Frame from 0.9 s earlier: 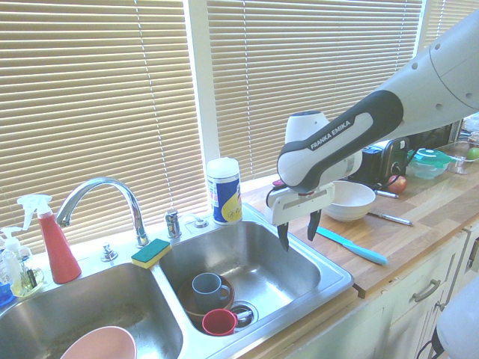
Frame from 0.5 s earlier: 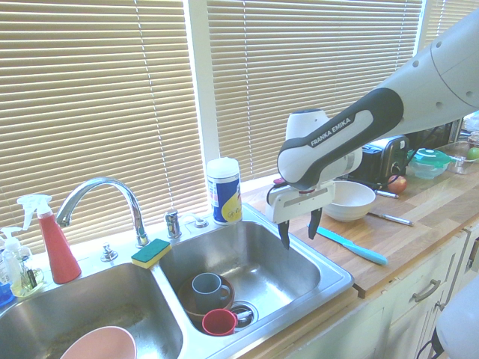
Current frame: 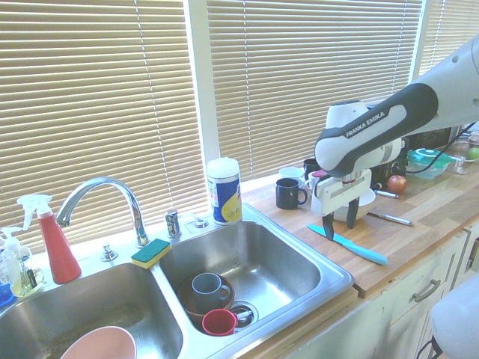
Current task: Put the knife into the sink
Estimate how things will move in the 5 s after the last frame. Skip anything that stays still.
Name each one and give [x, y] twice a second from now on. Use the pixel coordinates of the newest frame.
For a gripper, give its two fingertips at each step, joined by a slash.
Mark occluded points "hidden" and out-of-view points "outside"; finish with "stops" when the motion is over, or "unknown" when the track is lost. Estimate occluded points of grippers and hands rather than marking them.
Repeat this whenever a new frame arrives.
turquoise knife: [348, 245] [348, 245] [348, 245] [348, 245] [348, 245] [347, 245] [344, 246] [342, 246] [342, 242] [334, 227] [323, 213]
robot gripper: [331, 240]/[350, 228] [347, 254]/[367, 242] [349, 258]/[367, 246] [345, 256]/[363, 244] [341, 256]/[359, 244] [341, 255]/[356, 245] [343, 254]/[353, 247] [344, 253]/[351, 248] [344, 248]/[351, 244] [335, 231]/[342, 228] [323, 218]/[330, 214]

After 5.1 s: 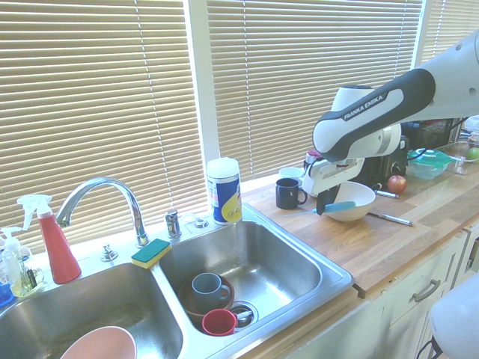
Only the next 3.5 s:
turquoise knife: [320, 209] [290, 217] [245, 267] [246, 280] [252, 288] [260, 302] [263, 308] [262, 309]
robot gripper: [320, 215]/[326, 211] [290, 222]/[297, 218] [245, 274]/[251, 268] [248, 288]/[256, 281] [255, 296]/[263, 288] [260, 308]/[268, 302] [262, 317]/[271, 313] [258, 319]/[272, 313]

